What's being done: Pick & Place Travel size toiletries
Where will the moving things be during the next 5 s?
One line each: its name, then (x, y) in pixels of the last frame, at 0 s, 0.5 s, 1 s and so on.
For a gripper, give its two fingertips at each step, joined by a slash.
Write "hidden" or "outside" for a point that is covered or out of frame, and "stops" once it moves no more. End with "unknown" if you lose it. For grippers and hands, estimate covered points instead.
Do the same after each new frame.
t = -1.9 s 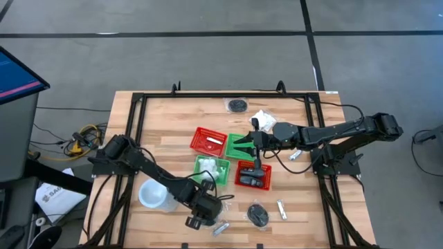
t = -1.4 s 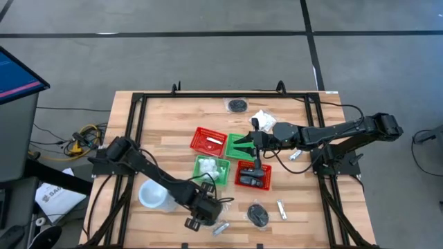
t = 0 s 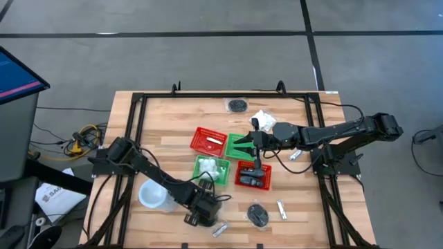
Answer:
clear bag of black hair ties: (217, 206) (218, 203) (218, 197) (218, 185) (218, 172) (222, 177) (225, 178) (226, 177) (226, 174) (230, 167) (236, 155)
robot's left gripper: (205, 204)/(203, 207) (205, 204)/(205, 204) (210, 200)/(210, 200) (212, 179)/(212, 179) (211, 175)/(211, 175) (215, 182)/(215, 182) (217, 181)/(217, 181) (220, 179)/(220, 179) (220, 178)/(220, 178) (218, 159)/(219, 165) (214, 153)/(215, 159)
robot's right gripper: (233, 148)/(233, 144) (233, 148)/(233, 144) (233, 148)/(233, 144) (233, 148)/(233, 144) (233, 154)/(232, 149) (236, 168)/(233, 161) (239, 176)/(234, 162) (237, 174)/(234, 166) (235, 172)/(235, 171) (235, 165)/(235, 165) (239, 148)/(239, 148)

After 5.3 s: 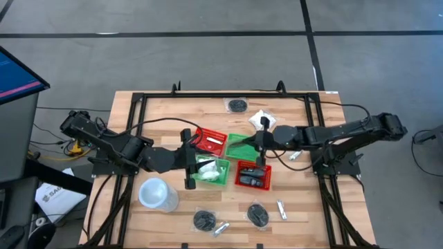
robot's left gripper: (214, 154)/(215, 159) (214, 154)/(215, 160) (214, 154)/(215, 160) (214, 154)/(215, 159) (214, 154)/(215, 160) (214, 154)/(215, 160) (214, 154)/(215, 159) (215, 175)/(214, 181) (222, 197)/(221, 202) (218, 212)/(217, 217) (213, 214)/(212, 219)
robot's right gripper: (242, 141)/(242, 141) (246, 137)/(246, 137) (248, 139)/(248, 139) (248, 140)/(248, 140) (243, 141)/(243, 141) (241, 146)/(241, 143) (238, 150)/(240, 142) stops

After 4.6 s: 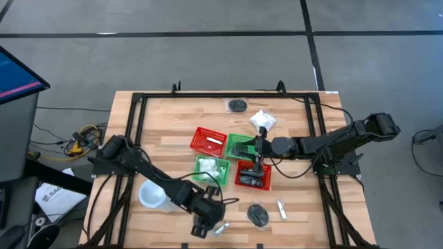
clear bag of black hair ties: (204, 221) (204, 221) (204, 221) (203, 220) (203, 220) (202, 220) (204, 222) (206, 221) (209, 217) (215, 197) (220, 164)
robot's left gripper: (216, 216)/(215, 221) (213, 213)/(211, 217) (215, 211)/(213, 220) (216, 210)/(214, 218) (213, 210)/(211, 219) (212, 213)/(210, 221) (211, 215)/(210, 219) (213, 217)/(213, 217) (218, 212)/(218, 212) (225, 191)/(225, 191) (225, 152)/(225, 152)

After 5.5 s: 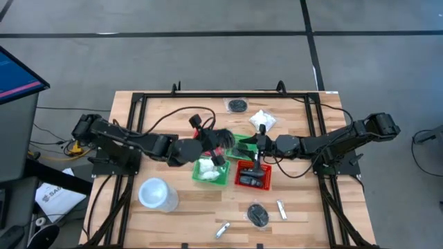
clear bag of black hair ties: (224, 139) (225, 132) (227, 131) (227, 130) (228, 129) (227, 128) (227, 127) (227, 126) (230, 127) (239, 131) (243, 136)
robot's left gripper: (227, 129)/(227, 129) (227, 122)/(227, 122) (228, 120)/(228, 120) (228, 119)/(228, 119) (228, 118)/(228, 118) (228, 118)/(228, 118) (228, 119)/(228, 119) (228, 119)/(228, 119) (227, 119)/(228, 121) (224, 132)/(227, 137) (227, 140)/(229, 145)
robot's right gripper: (236, 149)/(238, 142) (236, 143)/(237, 136) (233, 139)/(235, 131) (233, 138)/(235, 130) (225, 137)/(227, 129) (221, 133)/(224, 126) (222, 127)/(225, 121) (223, 126)/(224, 125) (226, 127)/(226, 126) (239, 133)/(239, 132) (244, 138)/(245, 137)

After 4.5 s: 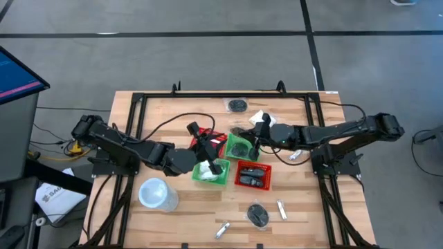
clear bag of black hair ties: (239, 131) (243, 136) (244, 142) (243, 147) stops
robot's right gripper: (239, 134)/(240, 133) (245, 138)/(245, 138) (243, 144)/(244, 144) (243, 146)/(243, 145) (242, 146)/(243, 143) (242, 146)/(242, 143) (241, 149)/(243, 140) (242, 148)/(245, 138) (242, 148)/(245, 137) (244, 147)/(247, 135) (260, 149)/(263, 138)

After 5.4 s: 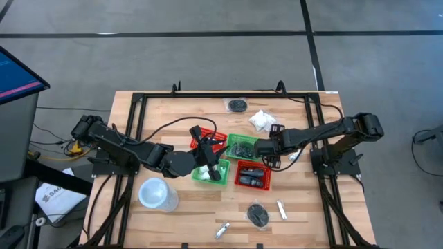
robot's right gripper: (270, 151)/(272, 139) (280, 155)/(282, 144) (286, 156)/(288, 144) (287, 159)/(288, 148) (292, 160)/(294, 149) (293, 161)/(294, 150) (293, 162)/(294, 151) (296, 164)/(296, 153) (295, 163)/(294, 153) (294, 159)/(294, 157) (286, 156)/(286, 156)

